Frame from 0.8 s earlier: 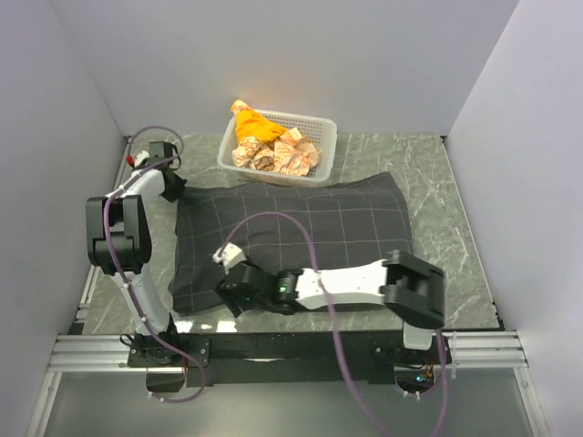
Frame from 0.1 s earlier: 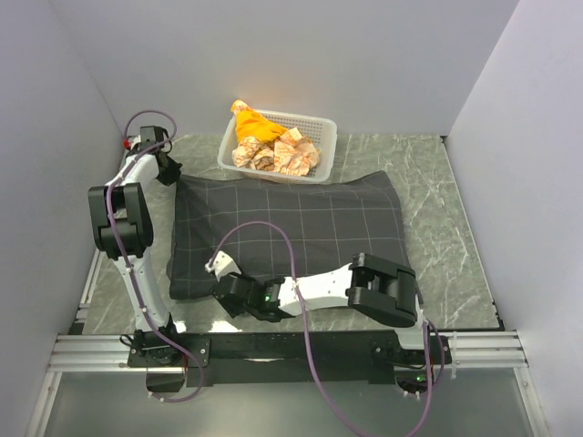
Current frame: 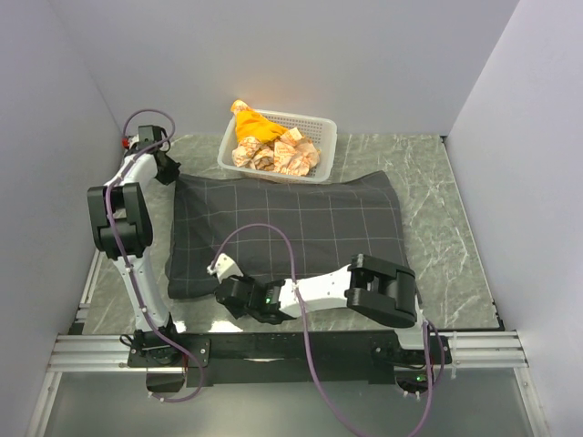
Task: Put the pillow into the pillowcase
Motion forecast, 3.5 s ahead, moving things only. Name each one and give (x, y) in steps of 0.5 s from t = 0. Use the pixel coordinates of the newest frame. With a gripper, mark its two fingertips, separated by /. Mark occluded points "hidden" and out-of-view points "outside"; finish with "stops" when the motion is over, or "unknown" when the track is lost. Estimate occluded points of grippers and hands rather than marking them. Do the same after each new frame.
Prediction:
dark grey checked pillowcase: (288, 241) (284, 243) (279, 244) (279, 244) (278, 245) (269, 264) stops
robot's left gripper: (175, 178)/(175, 178) (173, 174)/(173, 174) (164, 175)/(168, 170) (153, 185)/(167, 165) (228, 224)/(245, 212) (210, 239)/(221, 231) (202, 219)/(229, 206) (196, 237)/(222, 226)
robot's right gripper: (231, 301)/(241, 291) (255, 307)/(255, 307) (225, 328)/(233, 316) (254, 256)/(274, 249) (317, 239)/(338, 241) (293, 256)/(316, 256) (313, 236)/(341, 239) (343, 241)/(371, 245)

